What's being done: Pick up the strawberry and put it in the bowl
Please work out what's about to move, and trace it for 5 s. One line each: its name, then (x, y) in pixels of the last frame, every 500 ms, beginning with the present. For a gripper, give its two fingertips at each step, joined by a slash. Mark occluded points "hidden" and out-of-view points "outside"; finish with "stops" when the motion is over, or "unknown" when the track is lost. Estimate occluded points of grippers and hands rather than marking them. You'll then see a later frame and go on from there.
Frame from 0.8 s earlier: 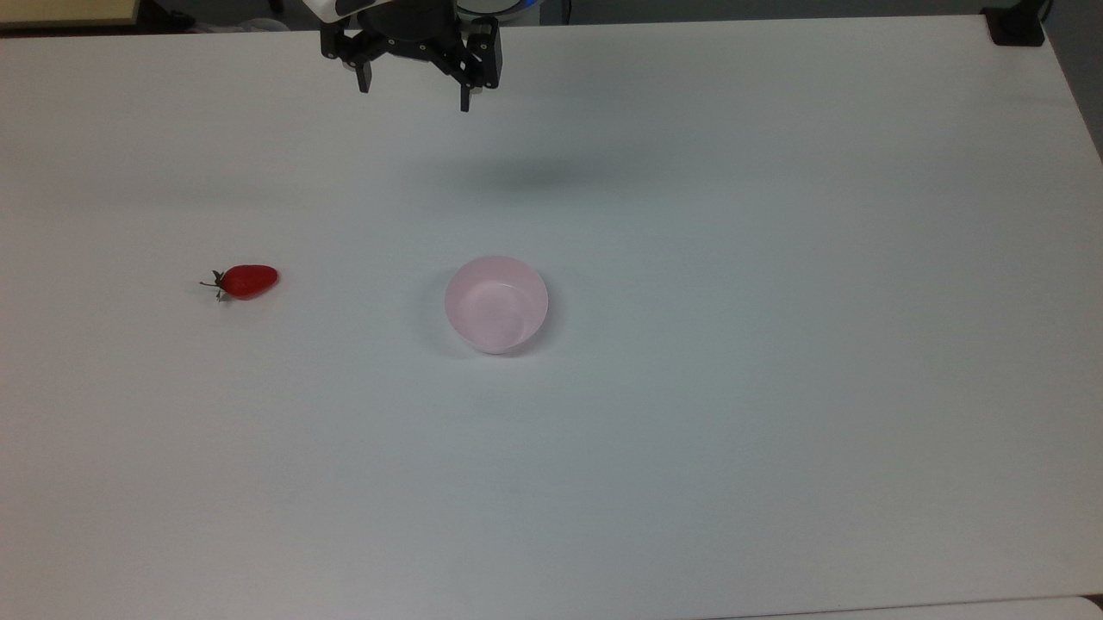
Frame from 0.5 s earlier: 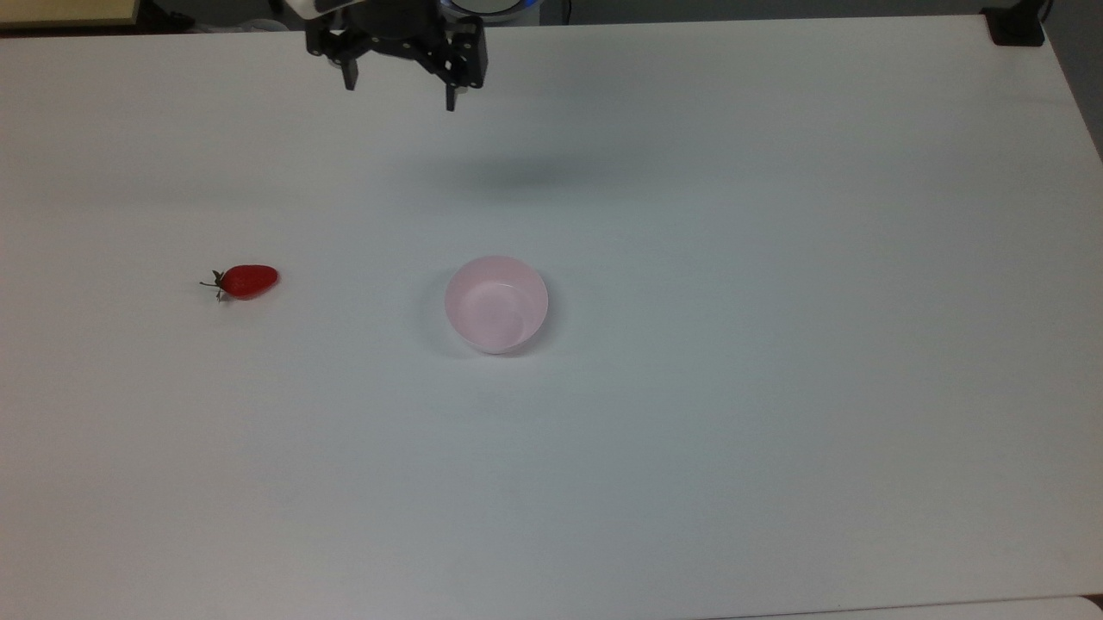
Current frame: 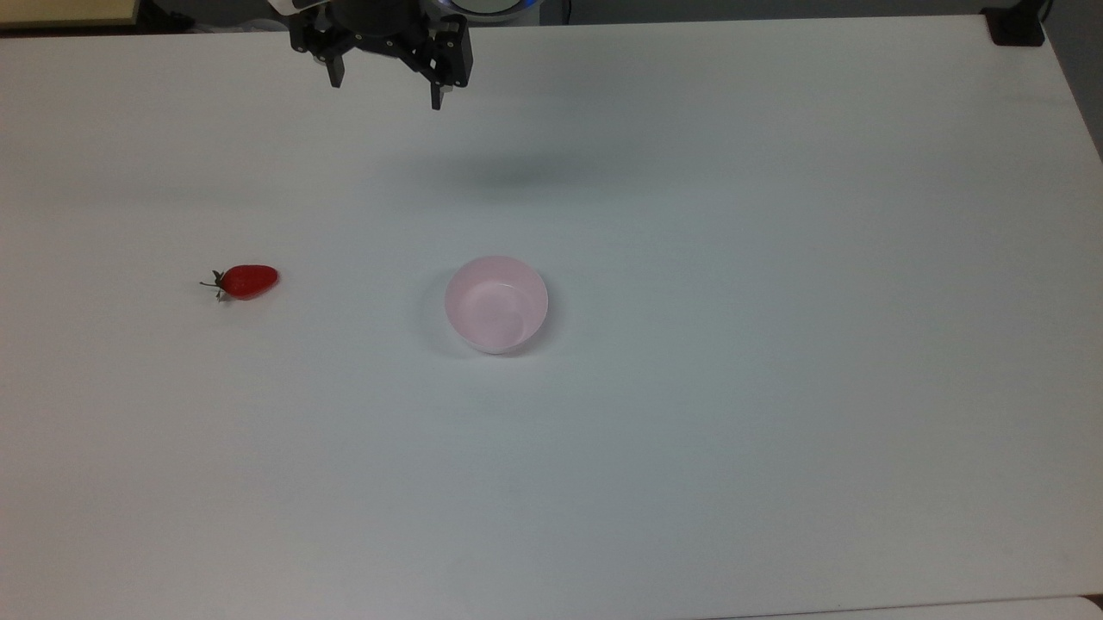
red strawberry: (246, 281) (246, 281) (246, 281) (246, 281) (243, 276) (243, 277) (243, 285) (251, 294) (297, 313) stops
gripper: (341, 79)/(431, 98) (253, 82)/(338, 111) (210, 181)/(274, 221) (205, 229)/(245, 280) (212, 243)/(245, 295) (234, 263)/(262, 310) (237, 277)/(254, 304) (238, 283)/(256, 310) (337, 278)/(364, 302) (280, 264)/(329, 294) (254, 279)/(318, 310)

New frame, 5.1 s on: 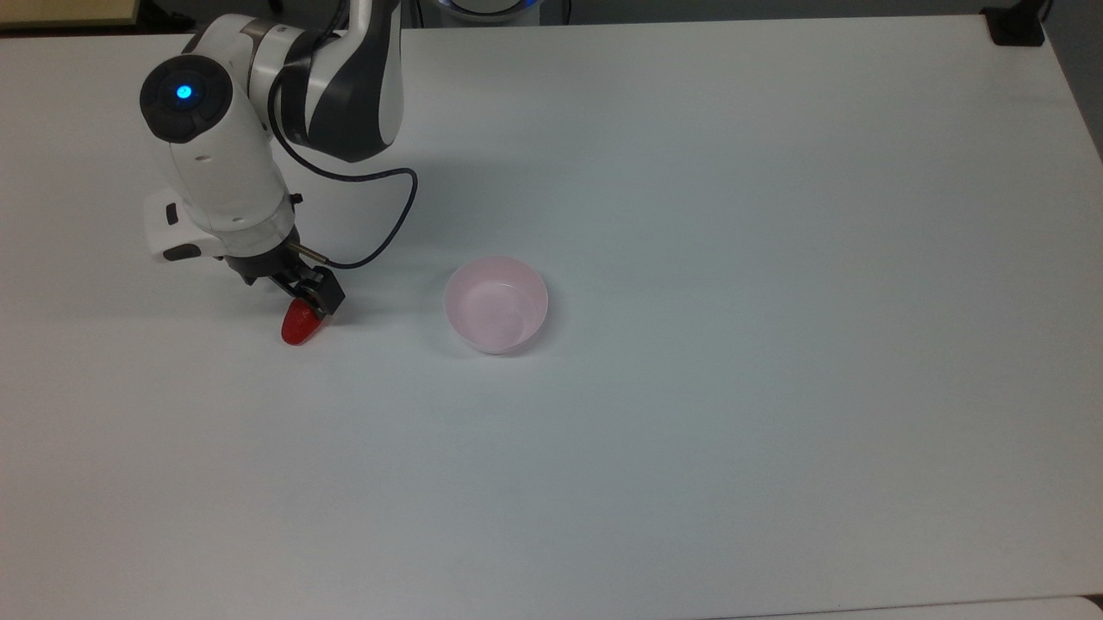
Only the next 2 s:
red strawberry: (305, 317) (302, 317) (295, 317) (321, 313) (419, 299)
gripper: (257, 281)/(321, 312) (276, 299)/(323, 331) (287, 315)/(310, 331) (308, 316)/(332, 331) (408, 294)/(437, 307)

